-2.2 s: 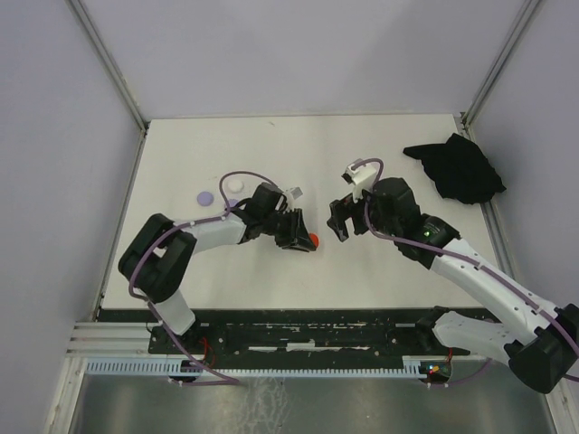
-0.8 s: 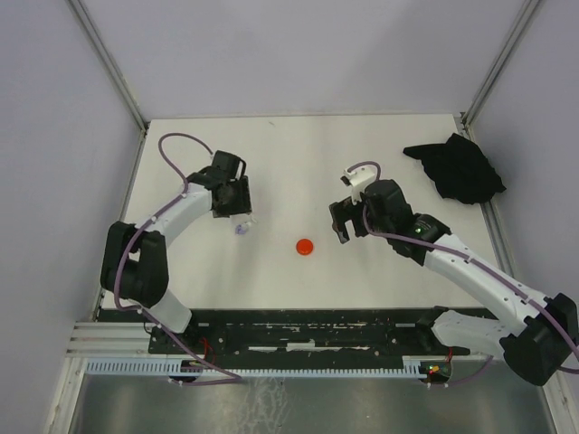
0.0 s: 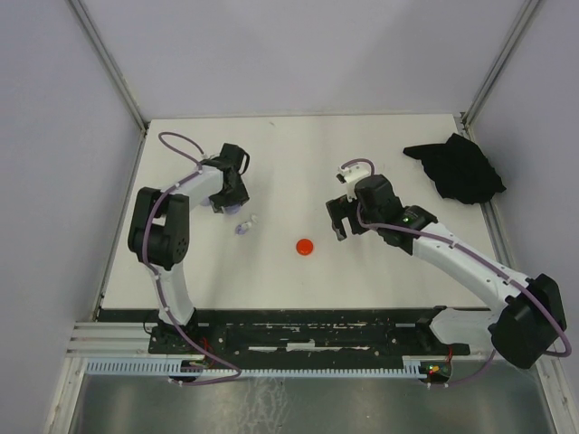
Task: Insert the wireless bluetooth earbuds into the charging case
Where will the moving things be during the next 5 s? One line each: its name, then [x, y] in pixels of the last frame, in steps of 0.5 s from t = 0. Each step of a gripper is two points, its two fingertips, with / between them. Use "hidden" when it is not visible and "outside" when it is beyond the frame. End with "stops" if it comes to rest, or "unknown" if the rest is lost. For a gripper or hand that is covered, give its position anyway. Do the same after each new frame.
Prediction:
purple charging case: [233, 207] [233, 207] [238, 202] [266, 190] [282, 194] [289, 199] [290, 202] [295, 203] [297, 212] stops
robot's left gripper: [223, 211]/[240, 204] [226, 211]/[240, 205] [232, 204]/[247, 200] [263, 184]/[277, 191] [281, 190]/[292, 206] [288, 192]/[297, 209] [289, 197]/[297, 215] [290, 200]/[299, 222] [295, 207]/[298, 227] [301, 214]/[300, 228] [301, 217]/[301, 223]
robot's right gripper: [335, 225]/[362, 212] [333, 227]/[360, 213] [323, 218]/[350, 205] [307, 202]/[332, 195] [299, 189]/[321, 186] [287, 204]/[299, 201] [289, 206]/[295, 204] [298, 205]/[301, 202] [302, 217]/[303, 213] stops

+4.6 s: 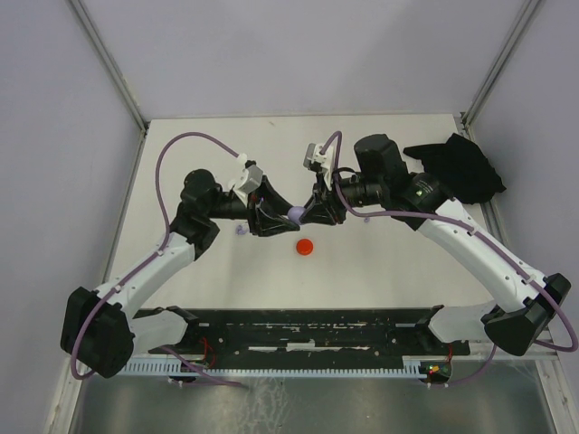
purple charging case: [296, 214] [297, 214] [296, 214] [294, 214] [289, 204] [284, 199] [281, 198] [281, 199] [282, 198] [284, 195] [287, 193]
purple earbud: hidden hidden hidden hidden [374, 201] [374, 201] [374, 201] [374, 201] [370, 201] [352, 194] [330, 186]
robot's left gripper: [301, 215]/[300, 227] [301, 217]/[301, 223] [300, 215]/[299, 221] [296, 219]/[296, 226] [290, 206]/[293, 211] [281, 201]/[285, 205] [281, 202]/[285, 206] [281, 203]/[285, 207] [282, 202]/[286, 206] [284, 200]/[288, 205] [287, 197]/[290, 202]
robot's right gripper: [301, 217]/[302, 211] [302, 217]/[303, 211] [303, 213]/[308, 198] [304, 204]/[312, 190] [329, 196]/[343, 186] [361, 206]/[378, 203] [370, 195]/[384, 196] [372, 199]/[381, 200] [374, 201]/[379, 202] [360, 185]/[365, 186] [333, 173]/[338, 173]

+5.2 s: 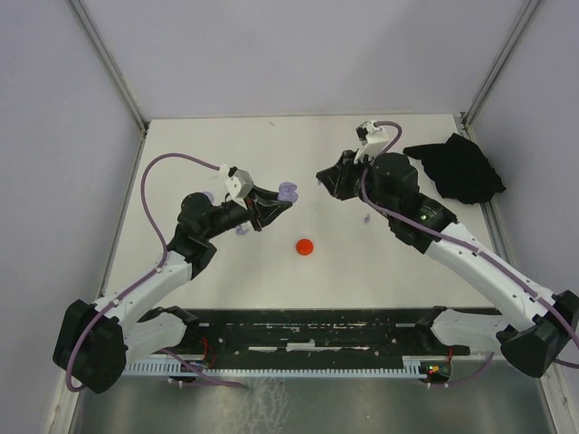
purple charging case: [288, 193] [290, 194] [289, 191] [287, 190] [284, 191] [283, 192] [284, 199] [285, 202] stops
purple earbud: [318, 182] [299, 187] [293, 188] [291, 189] [289, 190] [288, 194] [288, 201] [288, 204] stops
robot's left gripper: [288, 197]/[292, 202] [292, 197]/[294, 203] [291, 193]/[293, 199] [289, 191]/[292, 197] [287, 192]/[289, 198] [285, 194]/[288, 200] [286, 203]/[288, 209] stops
robot's right gripper: [320, 172]/[324, 171] [299, 178]/[302, 176] [293, 182]/[296, 180] [291, 183]/[294, 180] [290, 189]/[293, 186] [289, 196]/[299, 188] [297, 180]/[310, 174] [291, 203]/[300, 202] [288, 205]/[294, 205] [286, 205]/[292, 205] [291, 202]/[294, 202]

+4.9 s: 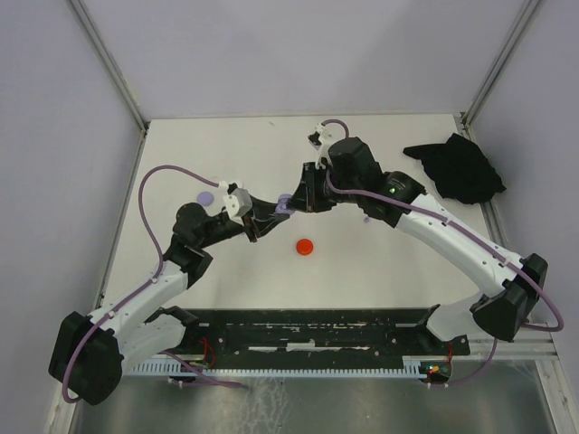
robot's right gripper: [289, 204]/[292, 204] [294, 199]/[297, 197] [292, 205]/[294, 203] [290, 211]/[293, 208] [288, 217]/[291, 211] [286, 217]/[290, 209] [283, 206]/[291, 195] [293, 199]/[306, 189] [292, 201]/[301, 196] [288, 200]/[294, 197] [282, 203]/[287, 198]

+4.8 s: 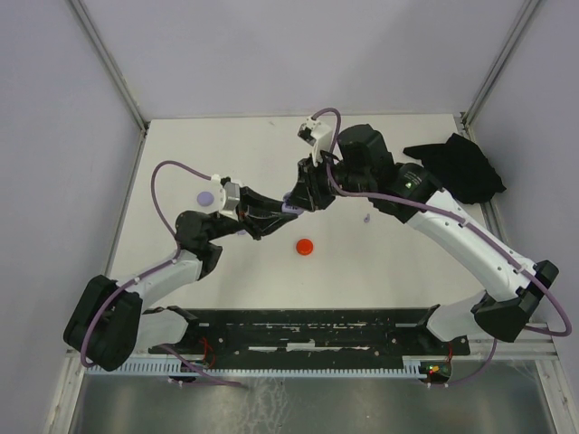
purple charging case: [292, 204] [291, 203] [291, 201] [291, 193] [285, 193] [278, 193] stops
purple earbud: hidden hidden hidden [295, 196] [288, 196] [282, 196] stops
robot's left gripper: [296, 207]/[297, 213] [297, 206]/[298, 213] [296, 202]/[298, 208] [297, 194]/[298, 201] [288, 186]/[291, 192] [278, 196]/[281, 201] stops
robot's right gripper: [286, 202]/[290, 198] [281, 204]/[285, 199] [278, 199]/[287, 190] [292, 183]/[303, 175] [333, 185]/[351, 179] [361, 213]/[378, 211] [359, 222]/[376, 223] [344, 216]/[359, 218] [344, 202]/[359, 201] [358, 213]/[367, 208] [357, 212]/[362, 209]

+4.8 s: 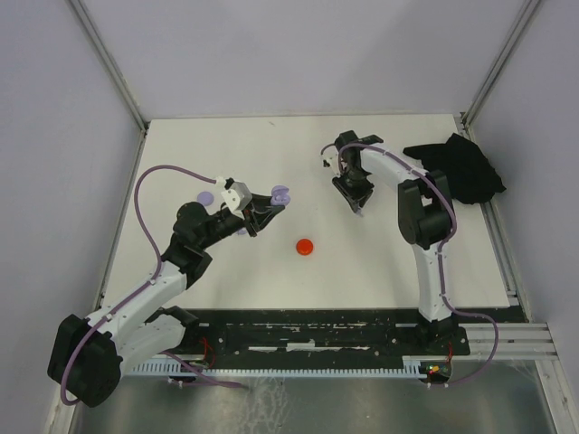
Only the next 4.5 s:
purple charging case: [280, 195] [281, 194] [281, 192] [282, 190] [283, 189] [285, 188] [284, 186] [285, 185] [289, 188] [294, 185]
purple earbud: [283, 198] [284, 197] [284, 195] [285, 193] [287, 191] [288, 190] [288, 189] [289, 188] hidden hidden
purple earbud: [360, 212] [360, 215] [348, 205] [326, 188] [306, 179] [292, 183] [286, 186] [283, 188] [284, 190] hidden
robot's left gripper: [280, 199]/[284, 204] [280, 199]/[284, 204] [282, 195]/[285, 201] [281, 191]/[285, 197] [286, 192]/[289, 198] [288, 190]/[291, 197] [288, 189]/[290, 195] [288, 188]/[291, 194] [291, 194]/[293, 201] [299, 187]/[301, 193]
robot's right gripper: [356, 211]/[362, 206] [358, 213]/[361, 211] [346, 204]/[349, 202] [321, 183]/[324, 182] [308, 172]/[311, 170] [292, 180]/[294, 178] [288, 184]/[290, 181] [288, 191]/[297, 181] [295, 182]/[311, 164] [284, 195]/[295, 181]

